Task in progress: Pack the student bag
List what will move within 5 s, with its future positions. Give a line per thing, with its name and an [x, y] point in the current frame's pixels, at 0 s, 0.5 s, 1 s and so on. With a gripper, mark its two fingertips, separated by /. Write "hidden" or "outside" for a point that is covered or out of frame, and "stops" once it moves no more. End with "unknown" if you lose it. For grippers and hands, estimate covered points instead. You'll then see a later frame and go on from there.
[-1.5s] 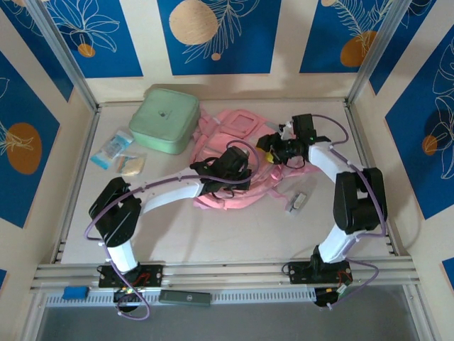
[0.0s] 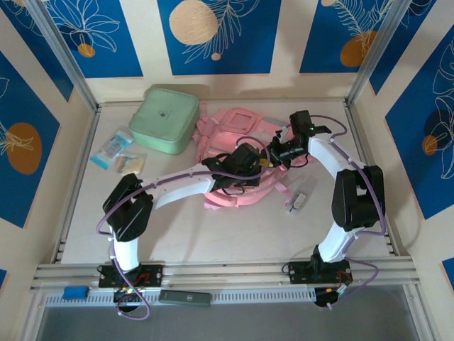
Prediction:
pink backpack: [242, 157] [245, 157] [247, 156] [250, 156] stops
robot's left gripper: [256, 177]/[257, 177] [219, 167]/[219, 167] [215, 162]/[216, 162] [232, 173]/[233, 173] [229, 171]/[235, 174] [231, 181]/[240, 183] [235, 181]/[244, 183] [234, 182]/[245, 184] [232, 183]/[244, 184] [225, 181]/[239, 183] [218, 174]/[234, 177]
robot's right gripper: [260, 161]/[261, 161] [271, 154]/[271, 155] [272, 155]/[273, 155] [280, 144]/[282, 144] [286, 150]/[295, 156] [291, 198]/[306, 208] [287, 202]/[303, 213] [289, 205]/[303, 214] [289, 206]/[301, 213] [292, 204]/[301, 210] [294, 203]/[302, 208]

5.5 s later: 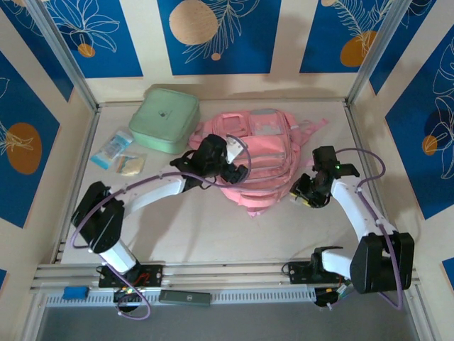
small packaged eraser: [300, 195] [296, 192] [289, 190] [276, 182] [269, 170] [267, 170] hidden hidden hidden hidden hidden
robot's left gripper: [231, 154]/[246, 168] [241, 152]/[252, 170] [246, 152]/[253, 162] [253, 155]/[254, 156] [251, 155]/[252, 156] [251, 155]/[252, 156] [252, 157]/[253, 157] [253, 157]/[253, 157] [263, 161]/[264, 161] [233, 155]/[243, 156] [230, 174]/[238, 168]
robot's right gripper: [295, 195]/[304, 200] [294, 192]/[302, 196] [284, 190]/[292, 193] [271, 180]/[278, 183] [263, 171]/[272, 175] [262, 169]/[275, 174] [262, 169]/[268, 173] [262, 157]/[264, 161] [283, 155]/[285, 157] [270, 175]/[277, 178] [254, 189]/[263, 190]

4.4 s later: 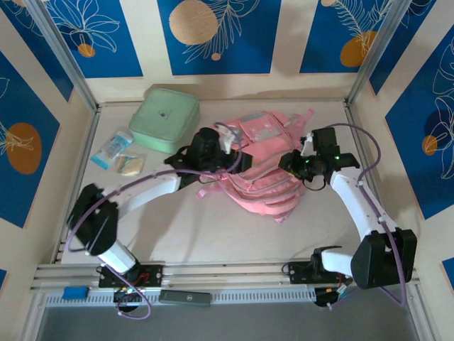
robot's left gripper: [244, 156]/[253, 159] [231, 171]/[239, 166] [234, 174]/[237, 171] [235, 170]/[235, 170] [235, 170]/[235, 170] [230, 165]/[230, 165] [234, 165]/[234, 164] [246, 168]/[246, 167] [247, 169]/[247, 168] [246, 169]/[246, 169] [233, 161]/[234, 161]
robot's right gripper: [280, 166]/[286, 169] [255, 191]/[264, 191] [251, 190]/[259, 191] [248, 187]/[254, 188] [248, 187]/[254, 188] [263, 185]/[264, 185] [251, 183]/[257, 185] [254, 182]/[263, 185] [265, 185]/[270, 187] [265, 186]/[266, 186] [272, 182]/[272, 182]

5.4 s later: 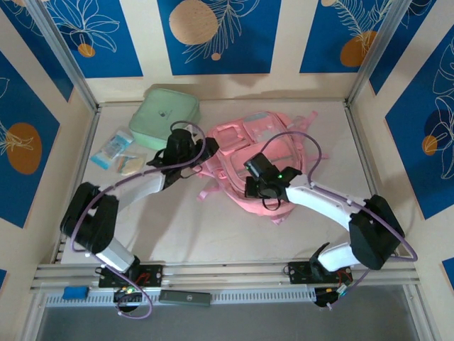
pink backpack: [256, 161] [255, 162] [254, 162] [250, 161] [243, 160] [239, 160] [238, 160] [238, 160] [235, 159] stops
robot's left gripper: [213, 148]/[218, 144] [229, 172]/[236, 164] [232, 180]/[239, 173] [237, 174]/[237, 174] [215, 160]/[215, 160] [204, 166]/[212, 158] [228, 175]/[236, 166] [229, 169]/[230, 167] [220, 168]/[221, 167] [211, 168]/[211, 168] [211, 162]/[211, 162]
robot's right gripper: [254, 189]/[254, 189] [250, 190]/[250, 190] [249, 190]/[249, 190] [251, 188]/[251, 189] [265, 179]/[265, 179] [251, 179]/[251, 179] [250, 181]/[250, 181] [251, 181]/[251, 181] [265, 173]/[265, 173] [261, 169]/[264, 169] [242, 173]/[253, 172]

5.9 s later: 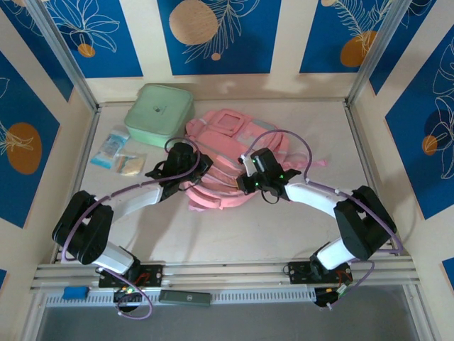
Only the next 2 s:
robot's left gripper: [210, 161]/[210, 161] [206, 161]/[207, 161] [188, 158]/[200, 151] [128, 168]/[153, 165] [137, 166]/[161, 168]
robot's right gripper: [240, 182]/[242, 180] [251, 174]/[251, 174] [259, 160]/[275, 161] [311, 165]/[335, 175] [291, 158]/[313, 159]

